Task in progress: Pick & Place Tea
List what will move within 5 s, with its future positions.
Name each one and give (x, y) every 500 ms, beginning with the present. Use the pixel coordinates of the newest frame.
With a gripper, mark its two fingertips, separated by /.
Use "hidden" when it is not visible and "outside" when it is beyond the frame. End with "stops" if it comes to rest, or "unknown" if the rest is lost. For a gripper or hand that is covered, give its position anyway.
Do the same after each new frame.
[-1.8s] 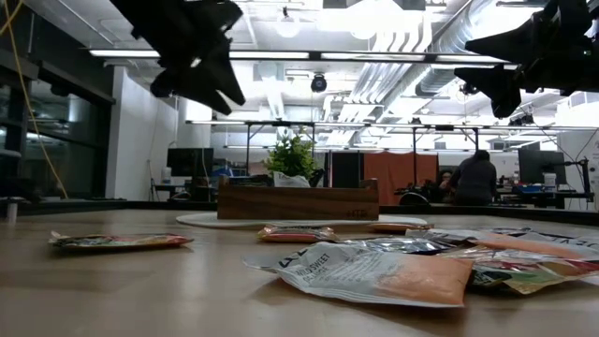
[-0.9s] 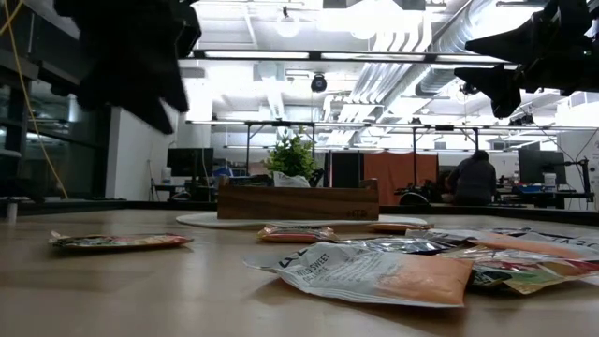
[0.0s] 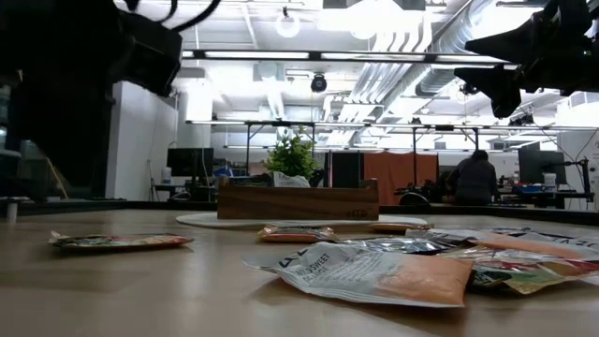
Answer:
orange, red and green tea packet: (122, 242) (122, 242) (122, 242) (122, 242) (122, 242) (119, 243) (122, 243) (134, 237) (155, 226) (184, 199) (219, 168)
robot's left gripper: (79, 182)/(86, 157) (63, 170)/(52, 119) (90, 165)/(80, 139) (111, 208)/(90, 202) (109, 211)/(91, 213) (115, 236)/(106, 248) (118, 249)/(110, 264) (112, 272)/(109, 283) (123, 253)/(123, 254) (185, 199)/(185, 199) (218, 167)/(218, 167)

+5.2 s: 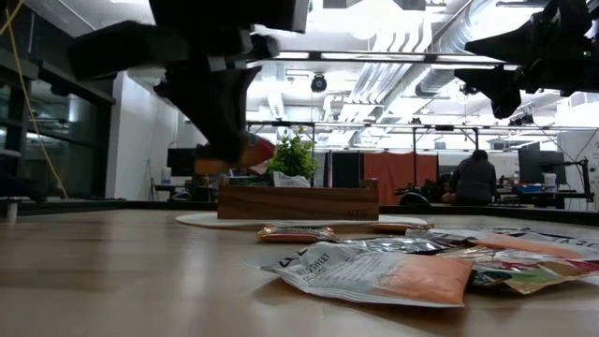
orange, red and green tea packet: (234, 156) (266, 155) (306, 125) (332, 51) (337, 23) (335, 13) (338, 11) (343, 9) stops
robot's left gripper: (232, 158)/(232, 158) (262, 157)/(262, 157) (302, 127)/(302, 127) (329, 54)/(329, 54) (333, 27)/(333, 27) (329, 17)/(329, 17) (332, 17)/(332, 17) (338, 15)/(338, 15) stops
robot's right gripper: (465, 48)/(454, 72) (465, 47)/(454, 73) (466, 36)/(455, 66) (452, 30)/(443, 60) (399, 17)/(394, 47) (375, 42)/(378, 68) (380, 16)/(375, 49) outside/(346, 19) outside/(334, 20) outside/(327, 19) outside/(329, 9)

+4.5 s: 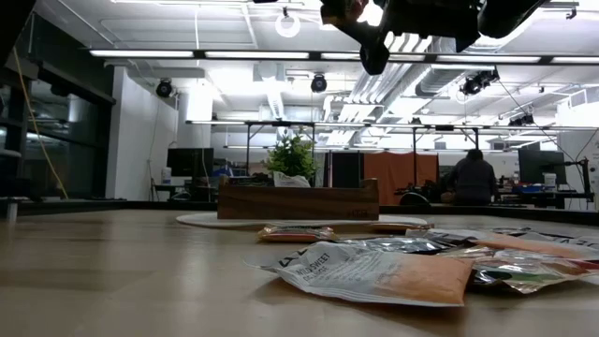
orange, red and green tea packet: (343, 8) (345, 7) (346, 6) (347, 6) (349, 7) (352, 19) (357, 48) (361, 77) (354, 101) (347, 127) (346, 152)
robot's left gripper: (339, 14)/(339, 14) (339, 14)/(339, 14) (340, 13)/(340, 13) (344, 10)/(344, 10) (349, 9)/(346, 12) (357, 3)/(343, 21) (326, 8)/(314, 32) outside outside outside outside
robot's right gripper: outside/(327, 19) outside/(329, 9) outside/(330, 4) outside outside outside (335, 35)/(335, 35) (345, 76)/(345, 76) (340, 97)/(340, 97) (341, 124)/(341, 124) (332, 154)/(332, 154)

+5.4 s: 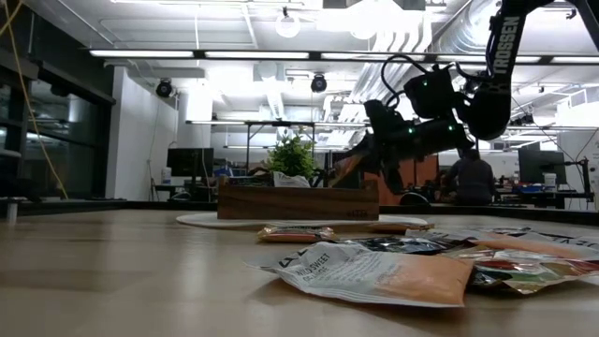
orange, red and green tea packet: (346, 171) (344, 176) (341, 181) (339, 185) (339, 185) (339, 185) (339, 185) (339, 185) (339, 187) (338, 191) (338, 194)
robot's right gripper: (334, 164)/(334, 164) (335, 164)/(335, 164) (331, 155)/(333, 158) (328, 141)/(331, 146) (325, 140)/(327, 144) (340, 130)/(337, 130) (358, 135)/(347, 130) (346, 153)/(330, 150) (352, 168)/(337, 166) (340, 168)/(324, 164) (338, 185)/(320, 180)

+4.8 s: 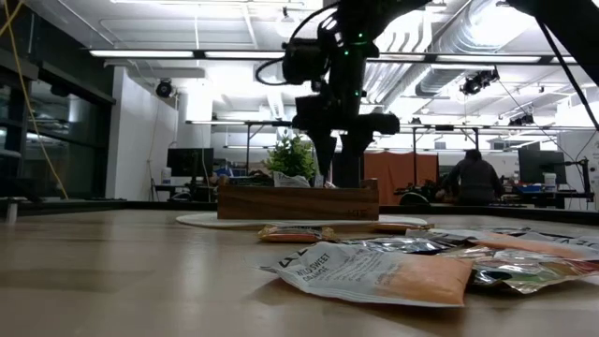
orange, red and green tea packet: (338, 194) (338, 194) (338, 195) (337, 194) (335, 191) (338, 182) (340, 183) stops
robot's right gripper: (342, 181)/(324, 177) (338, 185)/(321, 181) (331, 184)/(323, 183) (327, 183)/(327, 183) (323, 178)/(323, 178) (325, 164)/(325, 164) (331, 164)/(331, 164) (334, 164)/(334, 164) (329, 121)/(330, 121) (350, 74)/(353, 83) (401, 59)/(400, 76)

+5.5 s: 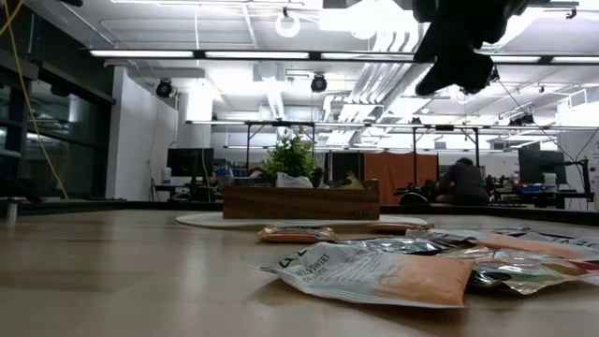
orange foil tea packet: (297, 234) (297, 234) (297, 234) (297, 234) (297, 234) (297, 234) (297, 234) (296, 234) (292, 234) (279, 235) (275, 236)
robot's left gripper: (86, 4)/outside (87, 37)/(87, 14) (97, 64)/(98, 37) (119, 88)/(123, 59) (128, 116)/(134, 88) (124, 132)/(131, 108) (124, 132)/(128, 108) (123, 132)/(127, 108) (122, 132)/(125, 107) stops
robot's right gripper: (415, 61)/(417, 91) (445, 85)/(443, 116) (448, 89)/(445, 118) (436, 78)/(432, 107) (441, 96)/(433, 125) (361, 161)/(358, 179) (326, 195)/(326, 201) (334, 224)/(333, 225) (321, 223)/(323, 222) (314, 244)/(314, 242) (319, 256)/(319, 254)

